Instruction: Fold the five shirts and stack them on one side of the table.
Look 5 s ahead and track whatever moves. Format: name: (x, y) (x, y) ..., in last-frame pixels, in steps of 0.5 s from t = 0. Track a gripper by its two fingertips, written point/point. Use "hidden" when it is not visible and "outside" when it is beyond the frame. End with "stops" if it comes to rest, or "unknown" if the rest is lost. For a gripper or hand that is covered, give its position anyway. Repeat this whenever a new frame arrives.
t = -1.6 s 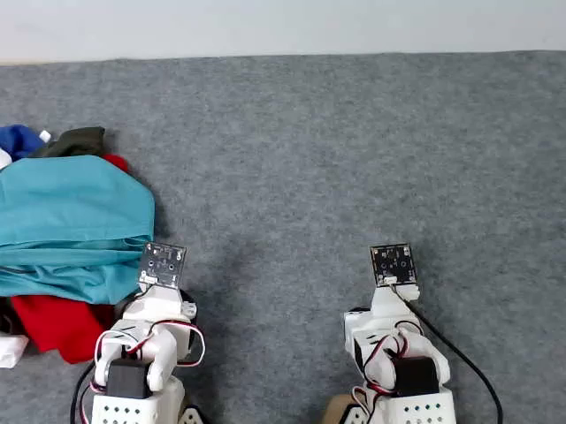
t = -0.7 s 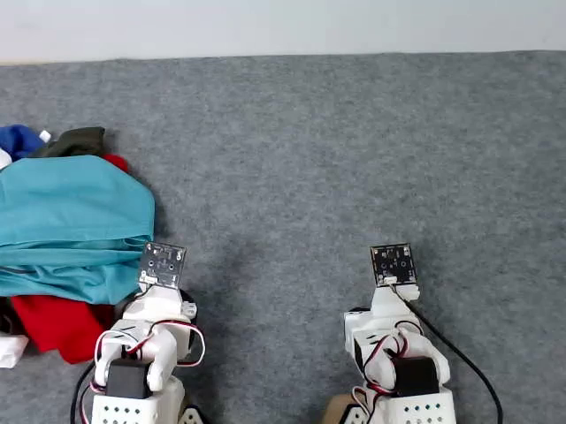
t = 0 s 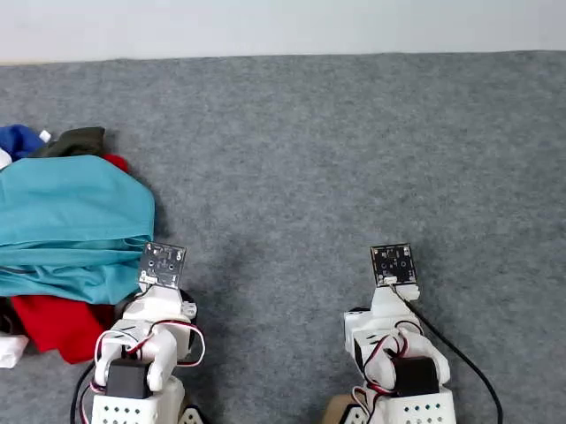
left gripper: (172, 296)/(162, 293) (172, 296)/(162, 293) (172, 296)/(162, 293) (172, 296)/(162, 293) (172, 296)/(162, 293) (177, 297)/(166, 293) (161, 278)/(150, 276) (138, 253)/(127, 252) (124, 223)/(106, 220) (147, 219)/(109, 204) (146, 239)/(108, 214)

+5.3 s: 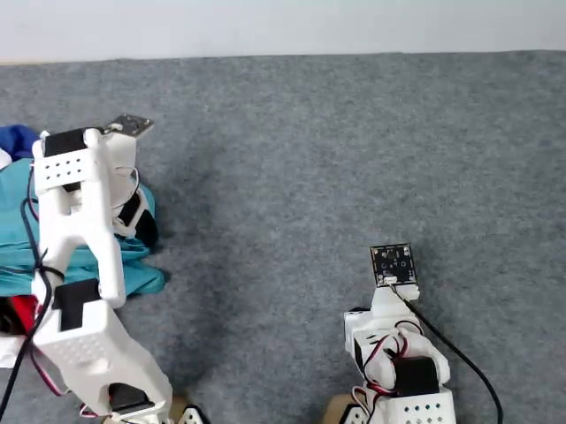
teal shirt: (76, 230) (76, 230) (76, 230) (75, 228) (121, 217) (168, 205) (205, 211) (241, 220) (270, 228) (270, 231) (269, 234)
left gripper: (149, 246)/(111, 218) (152, 240)/(111, 220) (149, 234)/(119, 223) (130, 209)/(120, 205) (224, 167)/(215, 162) (319, 125)/(310, 119) (286, 149)/(277, 143) (220, 191)/(211, 184) (166, 231)/(157, 225) (156, 268)/(148, 263) (152, 290)/(144, 284)
right gripper: (370, 311)/(380, 310) (370, 311)/(380, 310) (370, 311)/(380, 310) (370, 311)/(380, 310) (370, 311)/(380, 310) (370, 311)/(380, 310) (371, 310)/(381, 309) (372, 309)/(383, 308) (378, 306)/(389, 305) (400, 294)/(413, 293) (368, 232)/(393, 221)

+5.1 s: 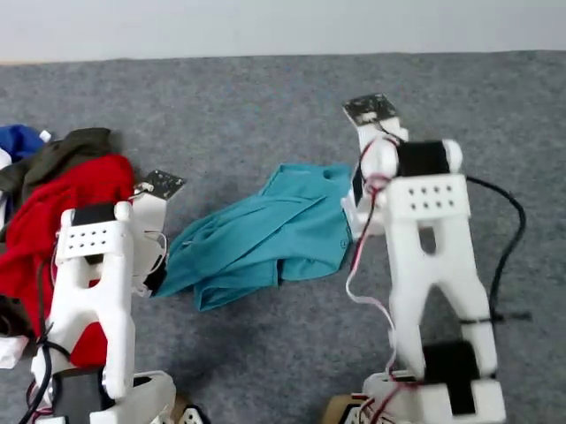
teal shirt: (269, 234) (268, 234) (268, 234) (268, 233) (269, 226) (270, 198) (287, 141) (289, 84) (305, 71) (340, 71) (337, 61)
left gripper: (152, 293)/(143, 288) (154, 283)/(145, 278) (157, 280)/(148, 276) (157, 277)/(148, 273) (160, 261)/(151, 257) (171, 191)/(162, 186) (180, 71)/(170, 67) (180, 9)/(168, 5) outside outside outside
right gripper: (359, 217)/(386, 204) (340, 186)/(367, 168) (302, 183)/(327, 166) (308, 179)/(317, 173) (321, 153)/(330, 147) (358, 120)/(367, 114) (402, 65)/(410, 59) (412, 11)/(422, 5) outside outside outside

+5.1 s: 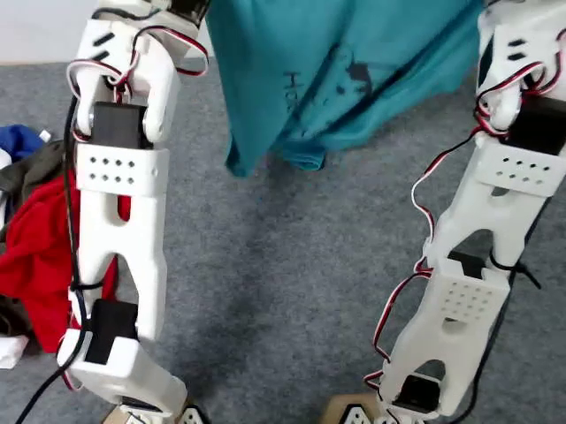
teal shirt: (332, 57) (332, 163) (318, 196) (318, 200) (318, 203) (318, 202) (318, 199) (318, 197) (318, 196) stops
left gripper: outside (218, 126)/(211, 117) (201, 222)/(197, 212) (231, 260)/(223, 241) (255, 291)/(244, 266) (251, 284)/(243, 266) (227, 247)/(221, 237) (225, 220)/(213, 210) (228, 210)/(212, 193) (247, 248)/(232, 218) (247, 222)/(239, 214)
right gripper: outside (460, 101)/(470, 95) (420, 163)/(428, 157) (423, 162)/(431, 156) (425, 161)/(433, 155) (425, 161)/(433, 154) (422, 160)/(430, 154) (419, 159)/(426, 153) stops

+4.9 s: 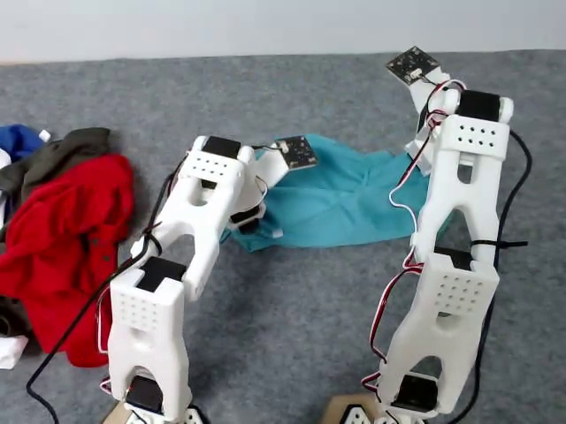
teal shirt: (319, 194) (319, 186) (327, 163) (367, 129) (306, 172) (245, 215) (196, 250) (197, 248) (196, 247) stops
left gripper: (247, 231)/(239, 223) (246, 186)/(241, 178) (237, 117)/(230, 110) (233, 83)/(225, 75) (210, 89)/(201, 80) (188, 94)/(177, 86) (163, 107)/(151, 98) (128, 147)/(118, 140) (97, 184)/(88, 179) (80, 207)/(71, 202) (80, 207)/(71, 202)
right gripper: (416, 159)/(424, 153) (417, 157)/(425, 151) (453, 110)/(463, 104) (541, 66)/(554, 63) (533, 110)/(552, 107) (524, 155)/(550, 150) (499, 196)/(530, 190) (405, 225)/(436, 212) (310, 250)/(341, 232) (212, 261)/(243, 245) (172, 269)/(203, 260)

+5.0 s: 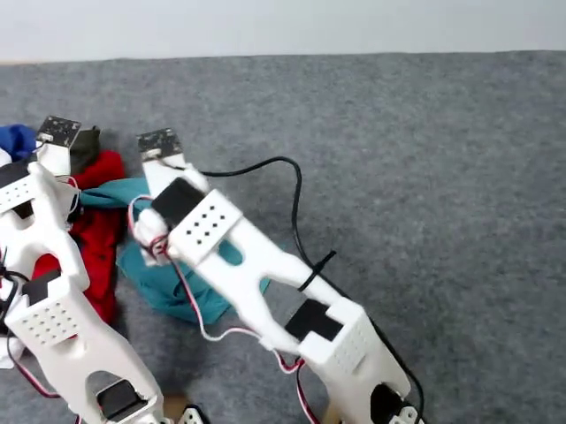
teal shirt: (192, 247) (192, 247) (192, 247) (192, 247) (192, 246) (192, 244) (193, 244) (192, 240) (195, 229) stops
left gripper: (80, 207)/(71, 202) (80, 207)/(71, 202) (80, 207)/(71, 202) (80, 207)/(71, 202) (80, 207)/(71, 202) (80, 207)/(71, 202) (80, 207)/(71, 202) (86, 208)/(77, 203) (116, 189)/(108, 184) (121, 192)/(113, 187) (119, 197)/(111, 192)
right gripper: (172, 269)/(203, 260) (157, 284)/(190, 276) (159, 287)/(189, 281) (158, 296)/(182, 290) (167, 283)/(183, 280) (187, 266)/(198, 265) (203, 256)/(214, 255) (240, 235)/(254, 234) (260, 221)/(277, 221) (218, 237)/(244, 232) (210, 254)/(235, 249)

